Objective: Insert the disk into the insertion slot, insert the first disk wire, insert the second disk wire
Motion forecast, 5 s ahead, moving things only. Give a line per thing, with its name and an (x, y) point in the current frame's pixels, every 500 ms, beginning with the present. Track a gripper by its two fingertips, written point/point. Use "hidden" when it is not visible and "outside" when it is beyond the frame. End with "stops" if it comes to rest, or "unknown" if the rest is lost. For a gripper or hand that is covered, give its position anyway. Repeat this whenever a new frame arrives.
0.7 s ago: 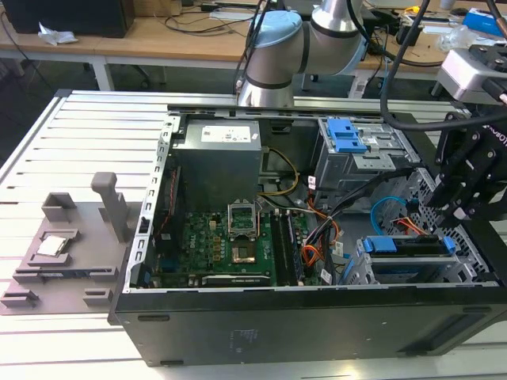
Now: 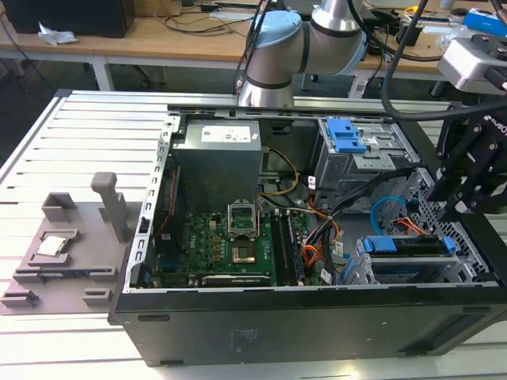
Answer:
blue SATA cable: (388, 209) (388, 209) (388, 209) (388, 209) (388, 209) (388, 209) (387, 208) (388, 212) (390, 218) stops
gripper: (433, 198)/(443, 216) (423, 189)/(432, 206) (415, 187)/(425, 203) (412, 188)/(423, 205) (405, 192)/(416, 208) (400, 196)/(412, 213) (405, 203)/(407, 207) (408, 210)/(411, 214) (408, 226)/(411, 230) (409, 230)/(412, 235) (408, 231)/(410, 235)

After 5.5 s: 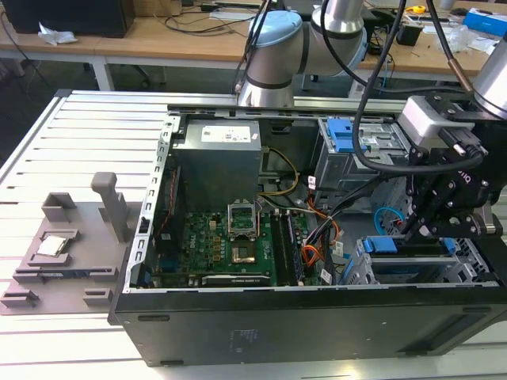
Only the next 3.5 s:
gripper: (407, 232)/(409, 237) (406, 234)/(409, 238) (406, 235)/(409, 239) (405, 233)/(410, 242) (413, 221)/(419, 231) (425, 213)/(425, 214) (428, 210)/(428, 210) (428, 210)/(428, 210)

